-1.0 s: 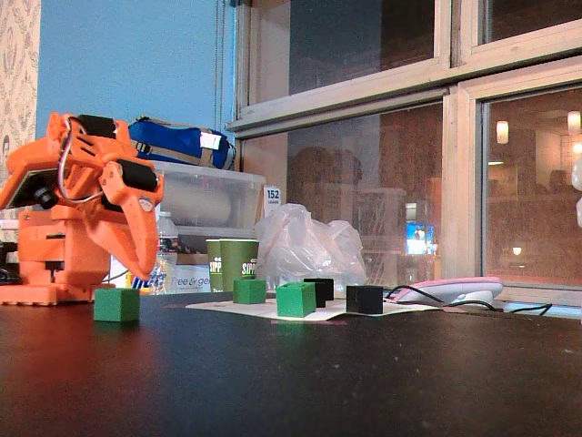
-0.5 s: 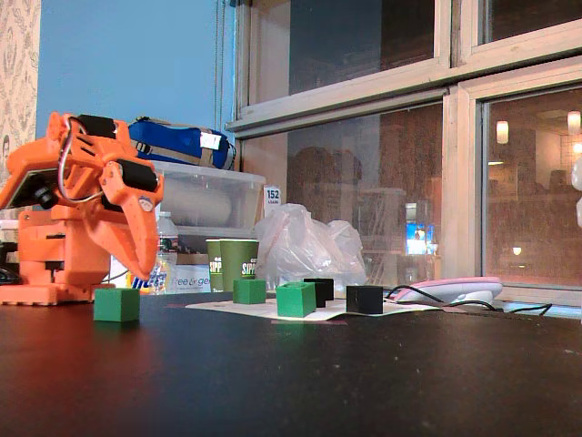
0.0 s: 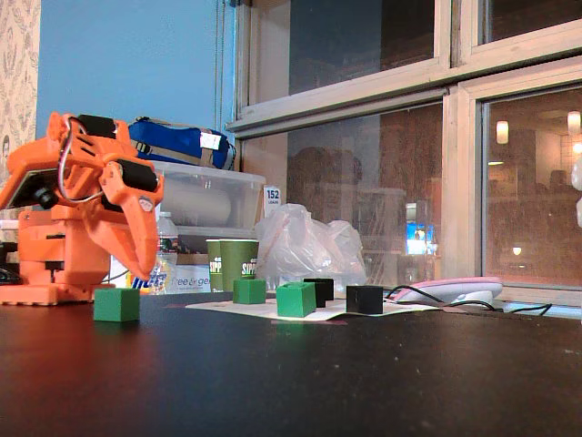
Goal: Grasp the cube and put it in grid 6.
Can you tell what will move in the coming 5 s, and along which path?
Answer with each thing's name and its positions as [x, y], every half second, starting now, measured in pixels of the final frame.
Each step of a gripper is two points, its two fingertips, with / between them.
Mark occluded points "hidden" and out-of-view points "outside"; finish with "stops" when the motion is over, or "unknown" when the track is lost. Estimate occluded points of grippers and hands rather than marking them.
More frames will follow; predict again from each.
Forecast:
green cube: [116, 305] [116, 305] [116, 305] [116, 305] [116, 305] [116, 305] [116, 305] [116, 305] [114, 304] [122, 277] [198, 191]
orange robot gripper: [143, 279]/[148, 277] [141, 279]/[146, 277] [155, 242]/[161, 240] [142, 216]/[162, 213] [113, 199]/[153, 195] [88, 193]/[146, 188] [80, 231]/[142, 229] [84, 265]/[145, 267] [89, 296]/[144, 300] [105, 278]/[134, 284] [180, 191]/[208, 195]

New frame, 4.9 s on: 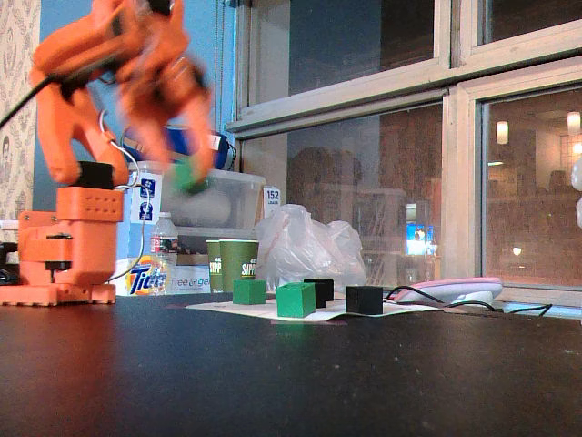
green cube: [189, 177] [234, 246] [252, 280] [251, 291] [251, 297] stops
orange robot gripper: [170, 177]/[198, 181] [217, 251]/[250, 251] [237, 271]/[276, 268] [239, 257]/[285, 249] [227, 253]/[272, 245] [196, 268]/[226, 263] [164, 283]/[179, 280] [139, 292]/[145, 290] [134, 292]/[139, 290] stops

